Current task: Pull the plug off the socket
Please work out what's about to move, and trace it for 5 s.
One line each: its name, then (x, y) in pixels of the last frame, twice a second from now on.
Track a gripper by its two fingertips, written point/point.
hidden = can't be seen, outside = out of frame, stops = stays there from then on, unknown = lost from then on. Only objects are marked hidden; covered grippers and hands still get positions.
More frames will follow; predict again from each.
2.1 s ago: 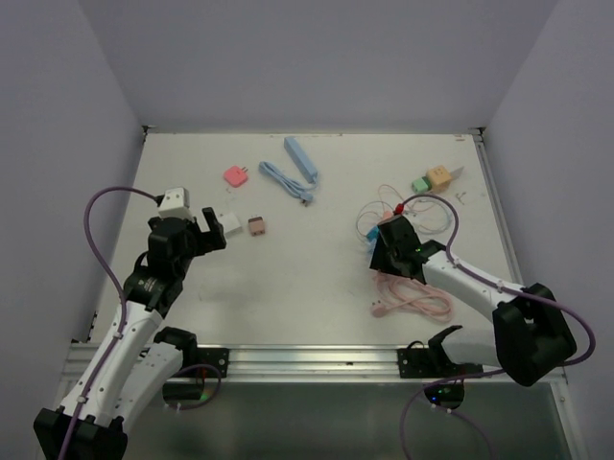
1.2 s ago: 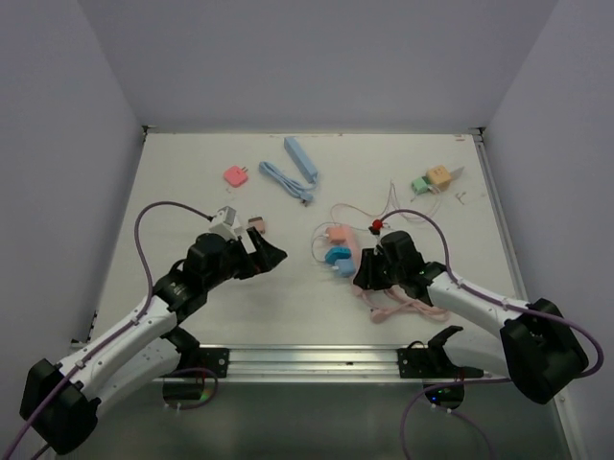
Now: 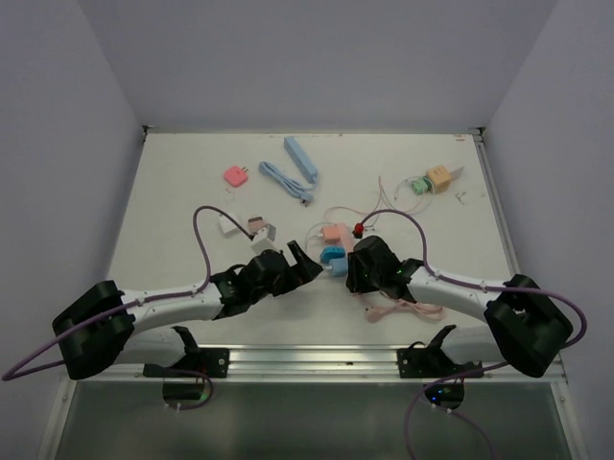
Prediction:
pink power strip: (350, 259) (345, 260) (342, 260) (339, 261) (336, 261) (344, 250) (352, 248) (354, 263) (349, 266) (346, 268) (345, 268)
light blue charger plug: (338, 267) (336, 267) (334, 268) (331, 268) (326, 268) (325, 259) (296, 235) (264, 210) (262, 216) (263, 221) (263, 221)
bright blue plug adapter: (332, 254) (329, 254) (326, 254) (324, 253) (321, 252) (330, 239) (337, 239) (336, 259) (333, 262) (331, 264) (328, 266)
salmon charger plug: (330, 234) (325, 235) (323, 235) (321, 235) (319, 234) (332, 221) (339, 220) (333, 239) (328, 242) (325, 244) (322, 247)
small brown adapter: (256, 226) (256, 226) (256, 226) (256, 226) (256, 226) (256, 226) (256, 226) (256, 226) (249, 227) (243, 228) hidden
robot's left gripper: (297, 278)/(321, 267) (313, 276)/(336, 264) (325, 270)/(341, 261) (328, 268)/(335, 263) (323, 268)/(329, 264) (320, 257)/(324, 252) (295, 240)/(300, 234) (258, 210)/(264, 205) (255, 216)/(262, 211) (245, 220)/(268, 205) (269, 223)/(295, 227)
robot's right gripper: (348, 284)/(356, 282) (342, 285)/(350, 284) (339, 285)/(347, 284) (338, 285)/(346, 284) (334, 285)/(341, 285) (340, 270)/(348, 272) (345, 271)/(353, 273) (352, 288)/(360, 287) (350, 291)/(357, 289) stops

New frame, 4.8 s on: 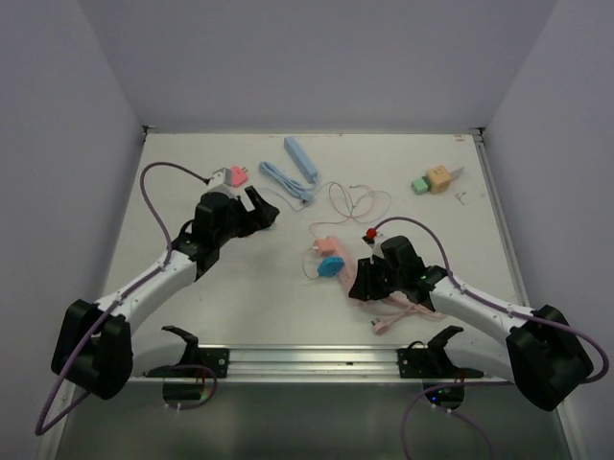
bright blue plug adapter: (330, 266) (325, 265) (323, 263) (321, 263) (320, 262) (317, 260) (293, 234) (269, 231) (264, 231) (269, 224) (271, 224)
salmon charger plug: (324, 247) (318, 245) hidden hidden hidden (332, 239) (330, 235) stops
robot's left gripper: (252, 219)/(277, 210) (291, 241)/(313, 258) (311, 249)/(326, 267) (314, 257)/(326, 271) (318, 264)/(321, 268) (311, 265)/(314, 269) (303, 244)/(307, 247) (254, 219)/(258, 218) (262, 240)/(266, 239) (268, 218)/(272, 216) (254, 228)/(274, 218)

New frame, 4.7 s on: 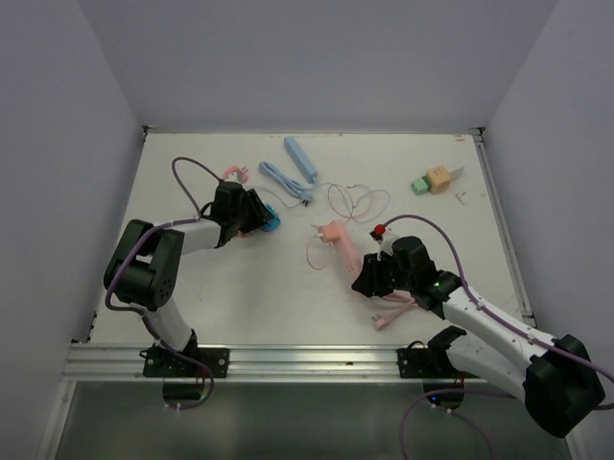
pink power strip: (350, 258) (347, 257) (344, 258) (340, 260) (337, 263) (336, 264) (335, 269) (335, 272) (348, 268) (361, 269) (364, 269)
salmon charger plug: (329, 234) (327, 233) (323, 234) (317, 237) (315, 239) (314, 240) (316, 246) (314, 249) (301, 248) (287, 242) hidden
robot's left gripper: (262, 222)/(273, 216) (251, 227)/(274, 216) (281, 235)/(303, 229) (298, 243)/(320, 237) (310, 242)/(323, 238) (313, 241)/(321, 238) (316, 246)/(323, 244) (314, 248)/(321, 246) (303, 247)/(309, 246) (269, 223)/(277, 221) (261, 201)/(269, 198)
robot's right gripper: (353, 286)/(360, 283) (352, 286)/(359, 284) (348, 286)/(354, 283) (344, 289)/(351, 286) (343, 291)/(349, 287) (339, 291)/(351, 285) (326, 271)/(342, 264) (324, 263)/(330, 261) (350, 260)/(358, 259) (352, 255)/(360, 254) (356, 259)/(364, 258)

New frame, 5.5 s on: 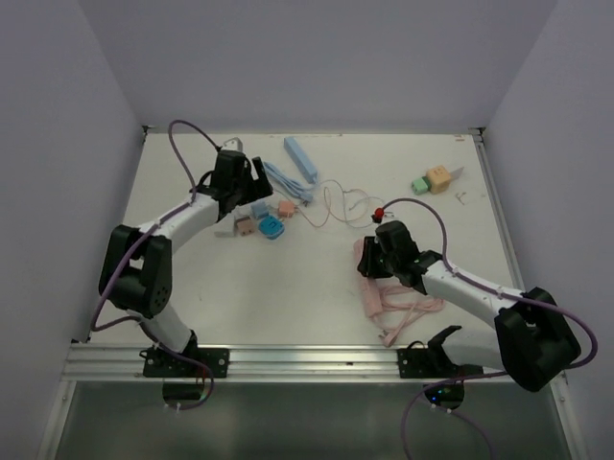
pink power strip: (367, 278) (368, 280) (368, 280) (343, 273) (306, 265) stops
robot's left gripper: (245, 196)/(271, 188) (209, 165)/(243, 157) (180, 202)/(217, 194) (179, 206)/(215, 198) stops
robot's right gripper: (360, 267)/(368, 267) (359, 262)/(389, 266) (380, 277)/(407, 292) (355, 261)/(357, 261) (302, 222)/(314, 223) (331, 194)/(363, 199) (413, 163)/(438, 182) (430, 161)/(450, 181) (426, 176)/(444, 192) (432, 174)/(449, 192) (431, 180)/(446, 193)

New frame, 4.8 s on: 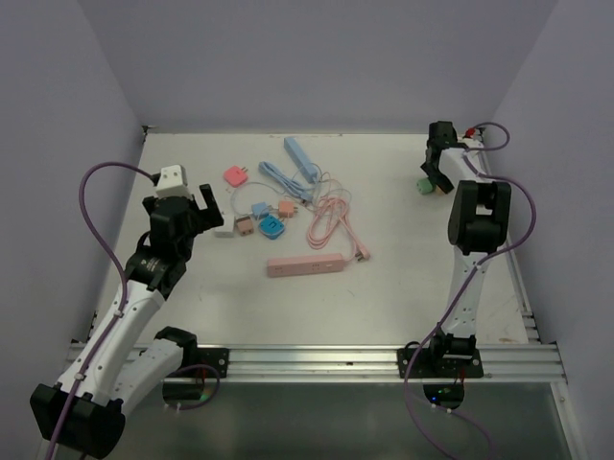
orange cube socket: (443, 181) (413, 200) (353, 229) (316, 267) (313, 266) (315, 264) (314, 263) (308, 258) (301, 262) (300, 269) (305, 265)
green plug: (425, 186) (401, 210) (355, 246) (328, 287) (322, 286) (321, 285) (318, 284) (312, 278) (309, 283) (311, 288) (314, 286)
slim white plug: hidden hidden (326, 214) (301, 249) (298, 249) (301, 248) (301, 247) (294, 242) (265, 210) (251, 195) hidden
robot's left gripper: (178, 210)/(214, 202) (185, 209)/(220, 203) (212, 210)/(244, 210) (256, 225)/(282, 222) (278, 243)/(302, 234) (283, 246)/(307, 236) (294, 244)/(308, 237) (287, 240)/(303, 233) (261, 213)/(275, 204) (237, 192)/(251, 180) (245, 220)/(260, 209)
robot's right gripper: (434, 176)/(448, 190) (405, 199)/(424, 209) (345, 228)/(365, 223) (313, 277)/(326, 262) (306, 277)/(319, 261) (305, 275)/(318, 260) (304, 274)/(317, 260) (300, 274)/(312, 259) (293, 267)/(304, 252) (296, 283)/(305, 269) (300, 278)/(310, 263)

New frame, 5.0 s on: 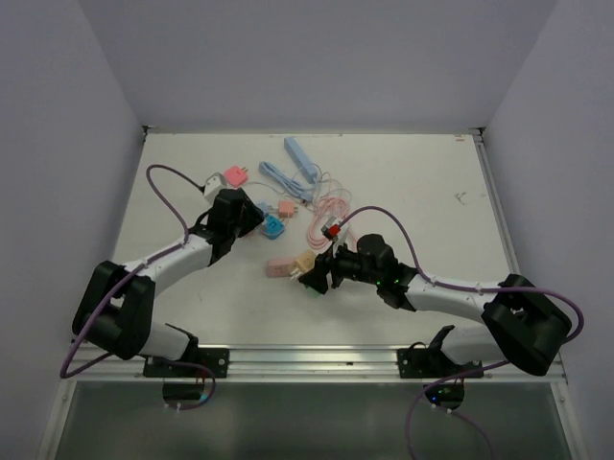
orange cube socket: (305, 264) (308, 264) (304, 264) (295, 258) (294, 261) (292, 261) (285, 258) (283, 259) (279, 260) (272, 248) (269, 253)
green plug: (315, 286) (317, 286) (315, 283) hidden hidden hidden hidden hidden hidden (291, 251) (291, 259)
robot's left gripper: (245, 222)/(260, 212) (242, 239)/(262, 228) (243, 231)/(271, 219) (259, 246)/(283, 242) (269, 258)/(287, 257) (274, 262)/(289, 261) (277, 261)/(290, 259) (278, 261)/(288, 259) (276, 258)/(287, 259) (269, 241)/(282, 253) (269, 243)/(278, 265)
robot's right gripper: (300, 278)/(311, 263) (302, 278)/(314, 264) (300, 277)/(311, 262) (293, 273)/(299, 252) (294, 277)/(297, 254) (290, 277)/(291, 254) (282, 274)/(281, 249) (280, 275)/(278, 250) (283, 279)/(282, 248) (291, 270)/(297, 236) (299, 261)/(301, 234)

